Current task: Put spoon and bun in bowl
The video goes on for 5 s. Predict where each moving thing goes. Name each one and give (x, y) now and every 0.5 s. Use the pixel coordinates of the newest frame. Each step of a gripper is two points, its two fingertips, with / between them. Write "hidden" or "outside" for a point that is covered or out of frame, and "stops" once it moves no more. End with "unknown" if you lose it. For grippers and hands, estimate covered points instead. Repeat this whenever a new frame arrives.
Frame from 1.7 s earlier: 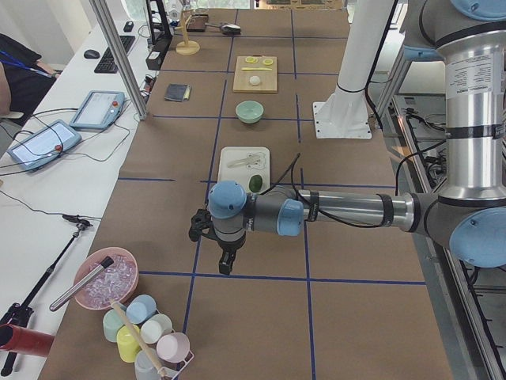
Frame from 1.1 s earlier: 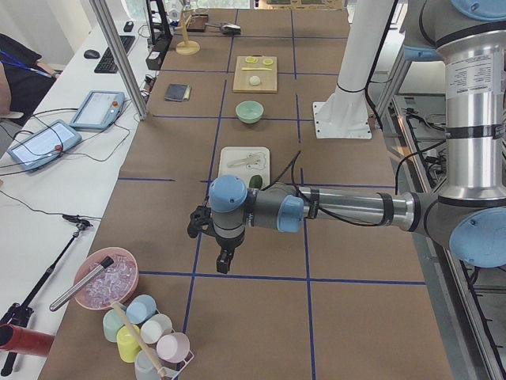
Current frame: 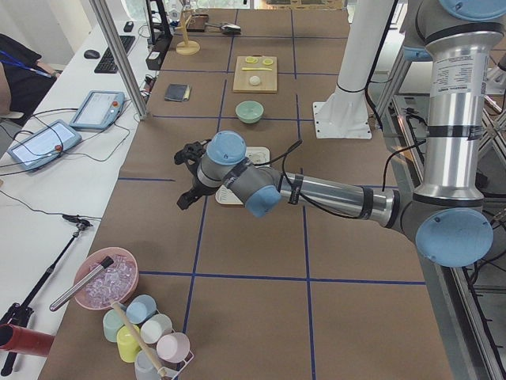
white spoon: (244, 161) (244, 161) (244, 161) (244, 161) (244, 161) (244, 161) (244, 153) (244, 143) (243, 125) (243, 114) (245, 111)
robot's left gripper: (185, 203)/(207, 188) (190, 163)/(208, 148) (210, 161)/(219, 143) (229, 160)/(228, 147) (236, 167)/(235, 155) (236, 167)/(235, 159) (237, 163)/(237, 161) (237, 148)/(236, 145) (238, 124)/(236, 122) (246, 112)/(244, 110) (249, 112)/(247, 110)

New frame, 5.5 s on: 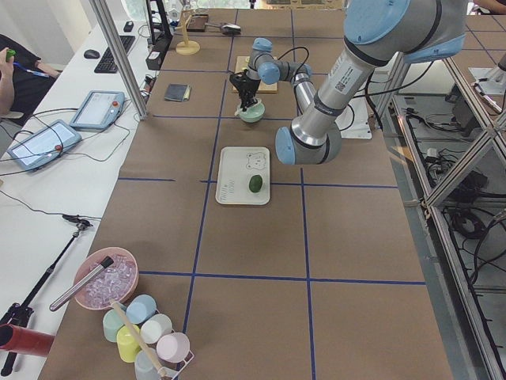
robot's left gripper: (242, 112)/(240, 110) (240, 114)/(238, 112) (242, 114)/(240, 112) (244, 114)/(240, 108) (243, 112)/(242, 99) (208, 122)/(217, 111) (173, 165)/(191, 154) (184, 231)/(196, 209) (206, 257)/(215, 231) stops
robot's right gripper: (251, 11)/(250, 5) (251, 11)/(250, 5) (251, 11)/(250, 5) (251, 11)/(250, 5) (247, 10)/(246, 4) (240, 12)/(237, 7) (234, 18)/(230, 13) (235, 31)/(232, 27) (243, 46)/(240, 40) (250, 64)/(247, 55) (257, 81)/(254, 71)

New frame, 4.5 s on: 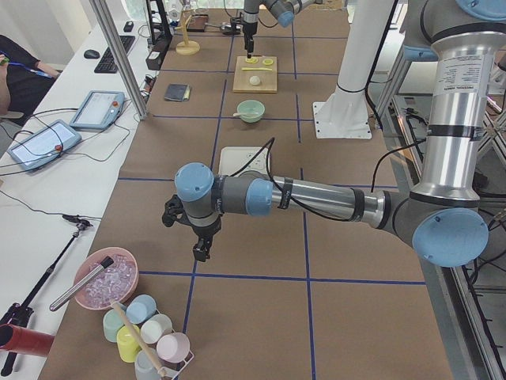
round white bun: (255, 80) (255, 80) (255, 80) (253, 80) (252, 80) (252, 87) (252, 97) (252, 107) stops
robot's left gripper: (206, 256)/(217, 230) (205, 254)/(216, 228) (205, 253)/(216, 227) (205, 253)/(216, 227) (204, 253)/(216, 226) (202, 250)/(213, 225) (200, 248)/(212, 222) (199, 247)/(211, 221) (199, 248)/(211, 222) (205, 255)/(216, 229) (207, 262)/(218, 235)
robot's right gripper: (250, 64)/(247, 55) (257, 81)/(254, 71) (257, 84)/(255, 76) (256, 84)/(255, 78) (253, 82)/(253, 81) (250, 87)/(250, 86) (250, 104)/(250, 103) (252, 112)/(253, 107) (248, 107)/(249, 95) (232, 70)/(232, 60) (228, 32)/(224, 24)

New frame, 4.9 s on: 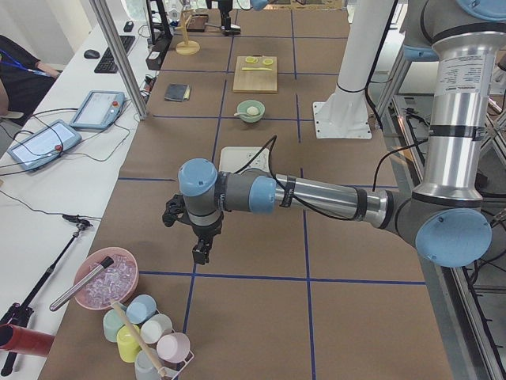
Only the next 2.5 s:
robot's left gripper: (206, 261)/(217, 235) (213, 265)/(224, 239) (219, 269)/(229, 242) (226, 274)/(235, 247) stops
robot's right gripper: (227, 37)/(223, 28) (240, 11)/(236, 3) (257, 9)/(255, 2) (260, 10)/(259, 4) stops

